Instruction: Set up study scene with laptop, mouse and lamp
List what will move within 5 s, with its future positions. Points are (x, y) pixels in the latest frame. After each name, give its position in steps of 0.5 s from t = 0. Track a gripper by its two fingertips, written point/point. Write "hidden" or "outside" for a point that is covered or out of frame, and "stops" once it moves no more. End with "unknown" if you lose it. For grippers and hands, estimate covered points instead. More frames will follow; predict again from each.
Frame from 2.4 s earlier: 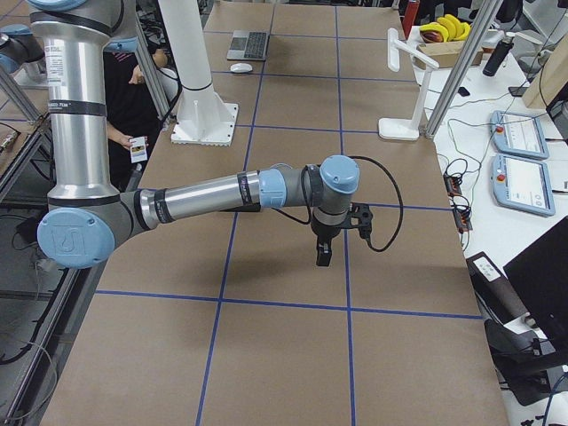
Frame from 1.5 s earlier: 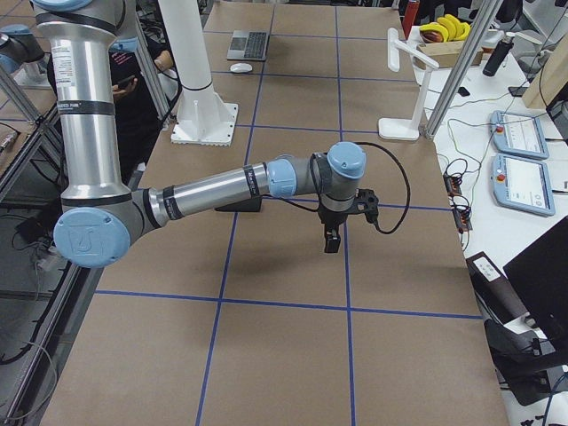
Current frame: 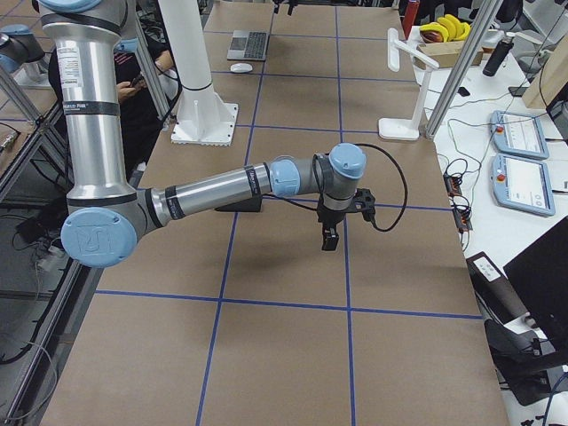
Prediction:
robot's left gripper: (286, 15)/(274, 13) (285, 21)/(270, 18) (279, 24)/(265, 21) (278, 24)/(263, 21) (277, 26)/(262, 23) (275, 27)/(261, 24) (275, 27)/(264, 25) (272, 28)/(266, 26) (271, 27)/(268, 26) stops

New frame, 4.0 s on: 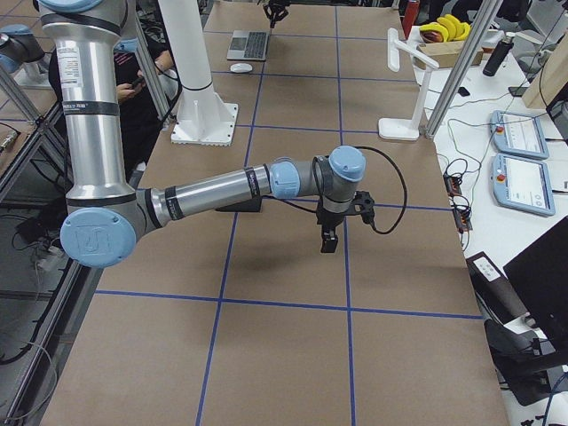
grey laptop: (250, 44) (253, 44) (256, 44) (264, 46) (275, 48) (287, 50) (299, 52) (309, 56) (312, 66) (315, 76) (319, 81)
robot's left gripper: (271, 27)/(269, 26) (271, 27)/(270, 26) (274, 24)/(273, 24) (281, 24)/(280, 24) (291, 27)/(290, 27) (305, 28)/(304, 28) (318, 25)/(317, 25) (329, 24)/(328, 24) (335, 32)/(334, 32) (333, 46)/(332, 46) (339, 51)/(337, 51)

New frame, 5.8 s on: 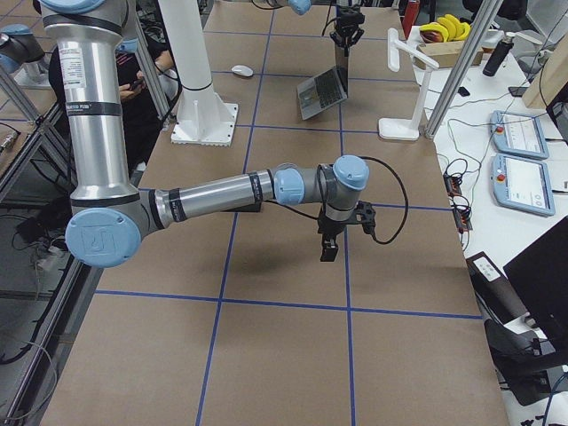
grey laptop: (327, 88) (326, 89) (325, 90) (323, 91) (321, 93) (319, 94) (319, 96) (319, 96) stops
robot's left gripper: (346, 57)/(344, 57) (340, 63)/(339, 63) (340, 62)/(339, 62) (345, 56)/(344, 56) (340, 65)/(339, 65) (339, 68)/(338, 68) (340, 70)/(339, 70) (340, 72)/(339, 72) (339, 76)/(338, 76) stops

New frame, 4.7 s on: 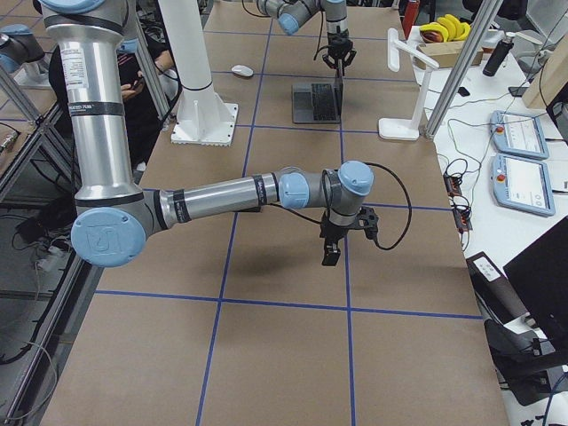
robot's left gripper: (341, 76)/(337, 77) (342, 76)/(337, 77) (342, 70)/(335, 71) (338, 58)/(324, 61) (330, 34)/(313, 40) (331, 15)/(319, 22) (324, 10)/(316, 17) (319, 14)/(312, 21) (313, 16)/(306, 22) stops
robot's right gripper: (323, 238)/(325, 264) (323, 239)/(325, 265) (324, 238)/(326, 264) (327, 230)/(331, 256) (325, 206)/(329, 232) (307, 179)/(311, 204) (302, 176)/(308, 201) (289, 183)/(289, 209) (275, 184)/(271, 210) (262, 182)/(260, 206) (253, 188)/(252, 209)

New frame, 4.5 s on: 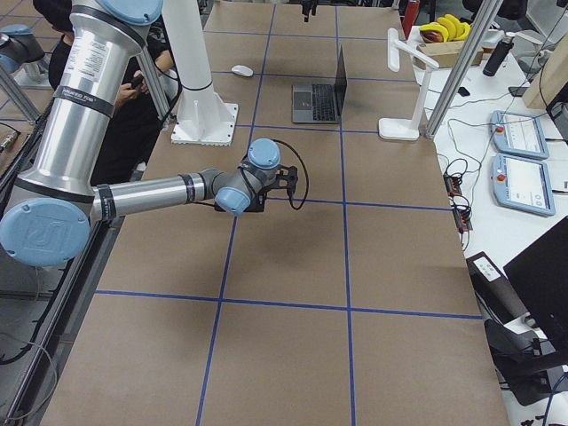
black mouse pad: (239, 201) (239, 201) (239, 201) (239, 201) (239, 201) (239, 201) (239, 201) (239, 201) (239, 201) (240, 201) (252, 194)
robot's right gripper: (263, 182)/(260, 206) (254, 187)/(253, 209) (248, 192)/(248, 210) (248, 195)/(248, 212) (246, 196)/(245, 211) (244, 198)/(244, 211) (245, 198)/(245, 211) (245, 200)/(245, 211) (245, 203)/(245, 209) (246, 205)/(246, 206) (257, 195)/(257, 196)

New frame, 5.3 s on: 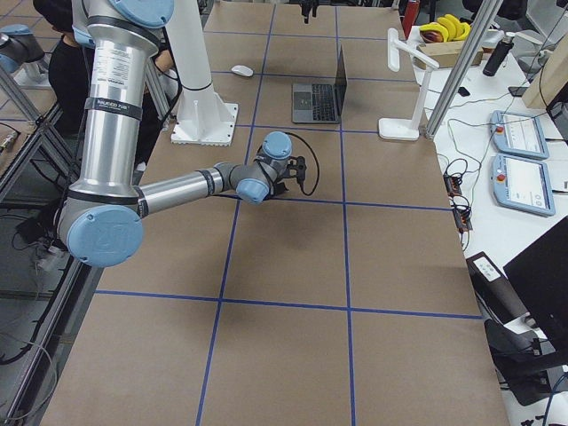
black mouse pad: (263, 188) (279, 171) (296, 155) (312, 138) (313, 133) (313, 128) (315, 142) (317, 154) stops
robot's left gripper: (312, 17)/(305, 23) (312, 17)/(305, 23) (312, 18)/(305, 24) (312, 18)/(305, 24) (312, 18)/(305, 24) (312, 18)/(305, 24) (312, 18)/(305, 25) (312, 18)/(305, 24) (313, 19)/(308, 25) (304, 32)/(299, 37) (284, 40)/(279, 44)
robot's right gripper: (273, 185)/(273, 186) (307, 153)/(307, 154) (317, 129)/(317, 130) (319, 123)/(319, 124) (319, 121)/(319, 121) (319, 117)/(320, 118) (320, 116)/(320, 117) (320, 110)/(321, 122) (319, 110)/(321, 126) (324, 115)/(327, 132) (323, 119)/(327, 136)

